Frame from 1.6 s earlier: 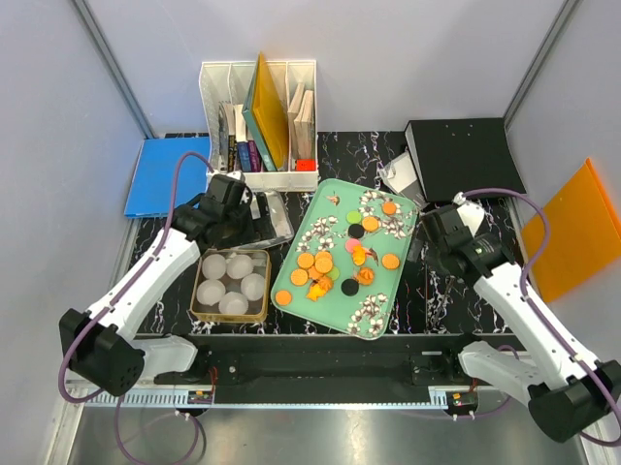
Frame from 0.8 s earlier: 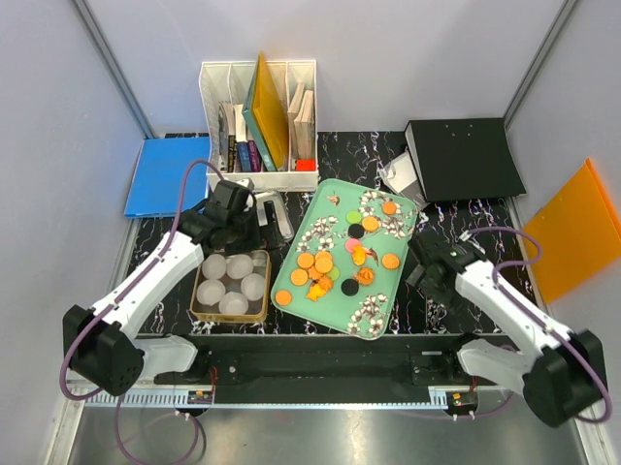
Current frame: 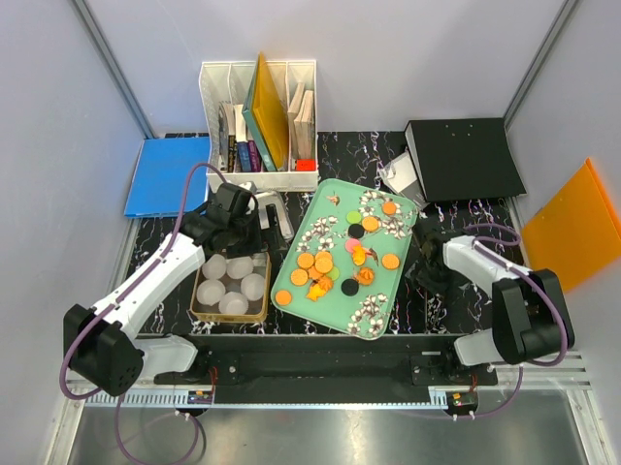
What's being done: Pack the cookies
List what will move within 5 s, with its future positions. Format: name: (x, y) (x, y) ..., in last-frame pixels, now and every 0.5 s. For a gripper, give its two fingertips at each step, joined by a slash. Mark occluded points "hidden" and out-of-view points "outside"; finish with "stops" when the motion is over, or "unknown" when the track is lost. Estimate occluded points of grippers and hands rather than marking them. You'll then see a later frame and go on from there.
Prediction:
metal tongs: (440, 295) (435, 290) (431, 285) (431, 276) (451, 249) (428, 235) (393, 227) (375, 241) (375, 261) (351, 276) (342, 281)
robot's left gripper: (254, 252)/(286, 246) (255, 253)/(286, 247) (255, 254)/(287, 247) (256, 254)/(287, 247) (258, 255)/(290, 248) (260, 255)/(291, 249) (257, 256)/(289, 249) (246, 257)/(279, 251) (242, 258)/(275, 251) (238, 260)/(272, 252) (233, 262)/(267, 255)
robot's right gripper: (418, 287)/(443, 305) (414, 280)/(432, 292) (420, 274)/(442, 289) (430, 275)/(440, 282) (450, 247)/(458, 253) (443, 236)/(443, 236) (392, 234)/(394, 234) (367, 255)/(370, 254) (370, 267)/(383, 262) (346, 283)/(364, 274) (341, 287)/(357, 278)

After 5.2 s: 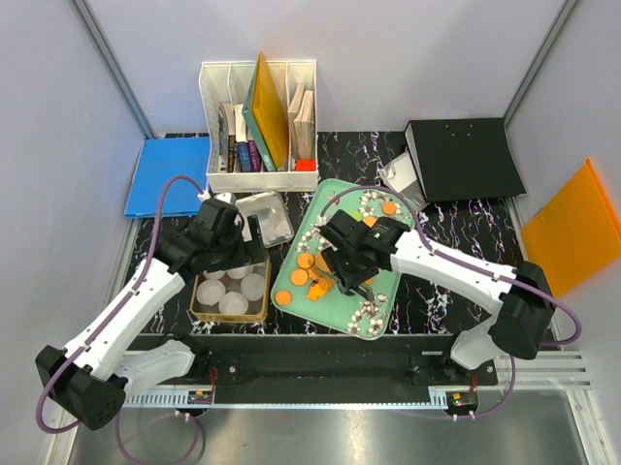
metal tongs: (343, 282) (342, 279) (329, 253) (295, 263) (273, 267) (264, 266) (261, 262) (274, 258) (316, 273) (322, 282) (320, 288)
round orange cookie: (323, 264) (323, 264) (305, 234) (270, 250) (249, 259) (241, 260) (239, 268) stops
robot's left gripper: (232, 263)/(266, 255) (229, 261)/(263, 254) (203, 260)/(238, 247) (184, 269)/(217, 250) (183, 269)/(217, 250) (183, 271)/(217, 253) (183, 272)/(217, 254) (184, 272)/(218, 254) (193, 267)/(226, 250) (197, 266)/(230, 249) (198, 267)/(231, 251)
robot's right gripper: (342, 288)/(356, 280) (344, 283)/(354, 277) (328, 259)/(338, 254) (290, 276)/(299, 269) (273, 275)/(280, 268) (266, 274)/(273, 267) (262, 272)/(273, 261) (271, 264)/(284, 252) (327, 280)/(341, 269) (322, 289)/(336, 280) (321, 295)/(334, 286)

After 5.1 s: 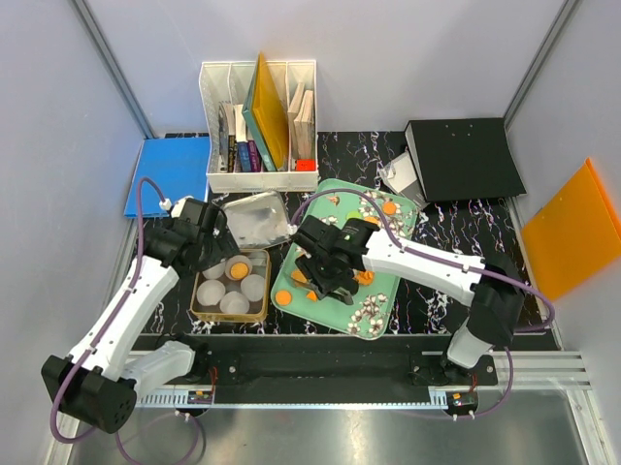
metal tongs: (320, 289) (323, 293) (325, 291) (313, 266) (291, 265) (282, 276) (277, 280) (277, 282) (319, 249) (366, 225) (367, 233)
round orange cookie: (299, 277) (299, 277) (302, 279) (286, 253) (265, 257) (257, 269) (253, 275) (254, 283) stops
robot's left gripper: (198, 268)/(231, 252) (198, 270)/(231, 254) (198, 270)/(231, 254) (192, 261)/(225, 244) (186, 261)/(219, 243) (185, 262)/(219, 244) (185, 265)/(219, 248) (185, 265)/(219, 248) (186, 265)/(220, 248) (193, 264)/(227, 248) (195, 264)/(229, 249)
robot's right gripper: (320, 296)/(333, 287) (322, 300)/(335, 292) (328, 300)/(338, 293) (316, 270)/(325, 263) (294, 276)/(303, 269) (285, 286)/(293, 279) (281, 287)/(289, 280) (278, 289)/(291, 278) (304, 266)/(318, 257) (369, 237)/(384, 234) (365, 241)/(379, 239)

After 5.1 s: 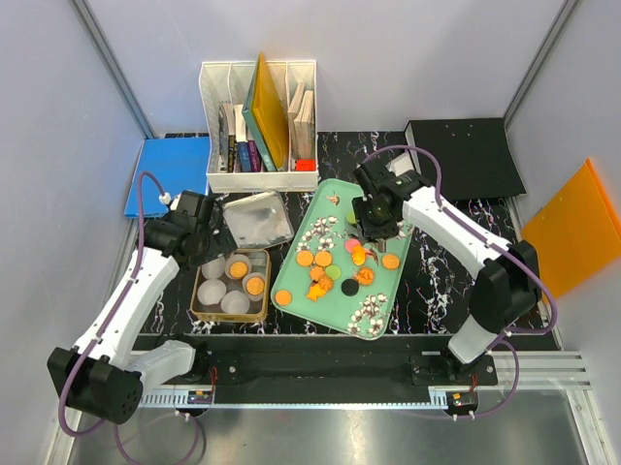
metal tongs: (368, 235) (366, 244) (368, 249) (337, 233) (301, 269) (274, 295) (267, 299) (263, 298) (279, 295) (328, 290) (362, 295)
black sandwich cookie: (356, 231) (356, 231) (356, 231) (315, 215) (272, 260) (241, 293) (234, 298) (235, 300) (241, 302) stops
robot's left gripper: (195, 264)/(229, 249) (196, 264)/(229, 248) (196, 264)/(230, 249) (193, 263)/(227, 246) (179, 266)/(210, 244) (178, 271)/(208, 248) (179, 275)/(210, 252) (180, 276)/(210, 254) (180, 276)/(210, 254) (184, 274)/(214, 252) (192, 273)/(223, 254)
robot's right gripper: (363, 243)/(378, 240) (363, 250)/(378, 248) (367, 257)/(377, 256) (342, 239)/(351, 237) (291, 280)/(299, 274) (277, 302)/(284, 295) (271, 307)/(278, 299) (267, 306)/(275, 297) (266, 301)/(278, 288) (324, 280)/(338, 270) (360, 308)/(376, 301)

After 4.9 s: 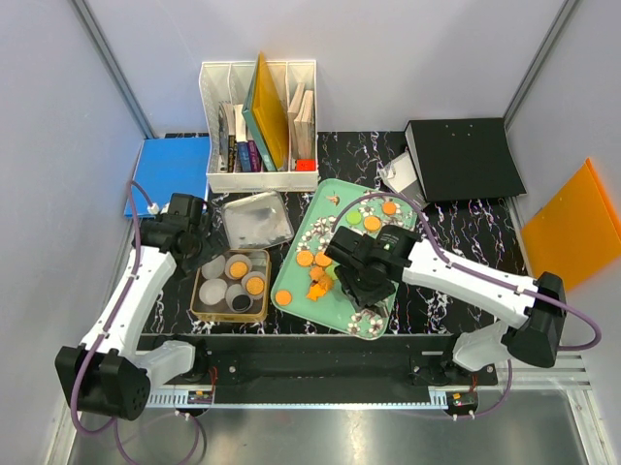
metal tongs: (361, 294) (367, 302) (367, 305) (361, 292) (320, 264) (264, 246) (247, 256) (239, 259) (239, 257) (246, 255) (263, 252)
black sandwich cookie: (349, 287) (349, 287) (349, 286) (344, 279) (296, 253) (241, 238) (219, 257) (213, 261) (214, 263) (216, 267) (218, 271)
robot's left gripper: (191, 273)/(222, 253) (193, 273)/(224, 254) (193, 273)/(224, 254) (193, 273)/(224, 254) (190, 273)/(221, 253) (168, 278)/(198, 253) (155, 285)/(182, 256) stops
robot's right gripper: (360, 308)/(375, 300) (366, 313)/(381, 306) (365, 313)/(380, 307) (362, 298)/(372, 293) (321, 268)/(331, 263) (264, 256)/(272, 250) (250, 266)/(257, 260) (240, 265)/(248, 259) (236, 266)/(244, 260) (233, 266)/(245, 258) (258, 261)/(271, 250)

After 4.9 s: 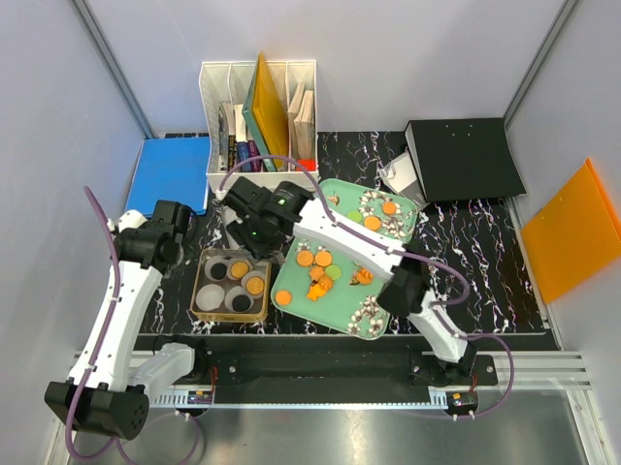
metal tongs: (252, 252) (348, 252) (384, 254) (397, 268) (397, 274) (382, 243) (311, 260) (255, 276) (241, 285) (234, 286) (233, 283)
round orange cookie: hidden (390, 261) (390, 261) (390, 261) (390, 261) (370, 225) (290, 250) (224, 273) (210, 287) (206, 289) (211, 294)
robot's left gripper: (154, 287)/(182, 259) (165, 285)/(193, 258) (178, 282)/(207, 258) (181, 282)/(210, 259) (182, 282)/(211, 259) (182, 281)/(211, 257) (167, 278)/(195, 252) (155, 288)/(182, 260) stops
robot's right gripper: (253, 261)/(266, 251) (349, 258)/(365, 250) (385, 263)/(402, 259) (397, 277)/(413, 274) (396, 282)/(408, 281) (382, 250)/(393, 249) (309, 258)/(318, 254) (259, 282)/(267, 275) (247, 291)/(254, 284) (238, 290)/(245, 283) (236, 293)/(245, 284)

